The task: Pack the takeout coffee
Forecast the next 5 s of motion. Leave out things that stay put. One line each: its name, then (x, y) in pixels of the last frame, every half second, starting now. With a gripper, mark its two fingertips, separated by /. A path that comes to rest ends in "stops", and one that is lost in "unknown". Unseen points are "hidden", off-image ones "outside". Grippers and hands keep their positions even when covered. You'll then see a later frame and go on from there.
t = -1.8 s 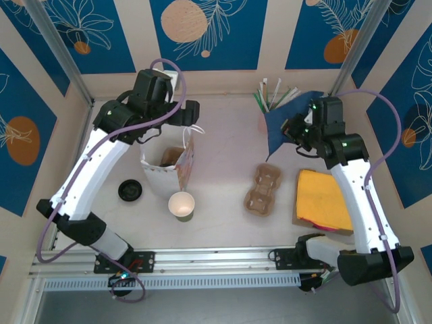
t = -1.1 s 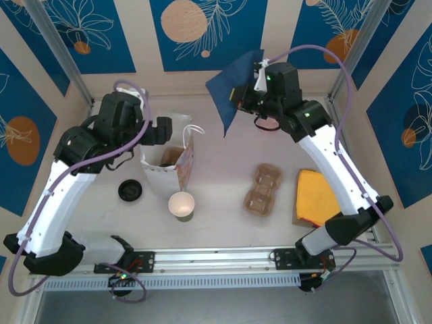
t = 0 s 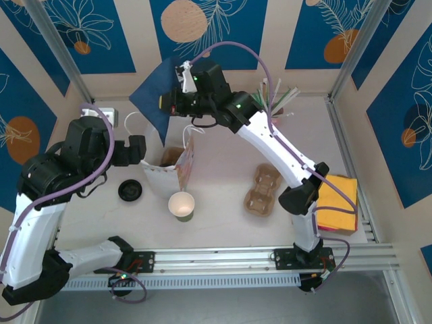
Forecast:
dark blue napkin: (157, 96) (159, 115) (162, 124) (164, 131) (166, 138) stops
robot's left gripper: (103, 139)/(138, 139) (103, 140)/(137, 140) (103, 140)/(137, 140) (105, 140)/(139, 140) (105, 140)/(139, 140) (107, 139)/(141, 139) (108, 139)/(142, 140) (114, 138)/(147, 140) (135, 128)/(164, 131) (156, 120)/(173, 120) (163, 120)/(175, 121)
robot's right gripper: (161, 104)/(161, 104) (164, 126)/(164, 126) (164, 126)/(164, 126) (161, 126)/(168, 127) (162, 127)/(171, 128) (162, 122)/(172, 122) (165, 115)/(170, 114) (167, 120)/(171, 119) (174, 108)/(181, 106) (227, 105)/(235, 106) (241, 105)/(249, 106)

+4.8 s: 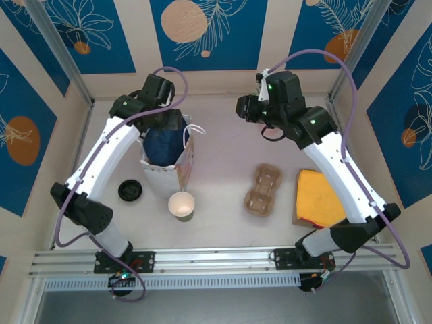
robot's left gripper: (161, 120)/(174, 120) (166, 121)/(172, 122) (168, 125)/(168, 125) (165, 136)/(171, 136) (161, 123)/(174, 122) (166, 115)/(179, 115) (146, 96)/(173, 95) (95, 111)/(123, 103) (87, 163)/(111, 152) (108, 160)/(130, 152) (120, 156)/(143, 153)
robot's right gripper: (240, 105)/(248, 106) (241, 105)/(249, 106) (238, 105)/(247, 106) (237, 106)/(245, 107) (237, 106)/(245, 107) (237, 107)/(245, 108) (245, 110)/(261, 112) (272, 119)/(298, 127) (296, 141)/(320, 149) (290, 148)/(313, 152) (281, 153)/(304, 154)

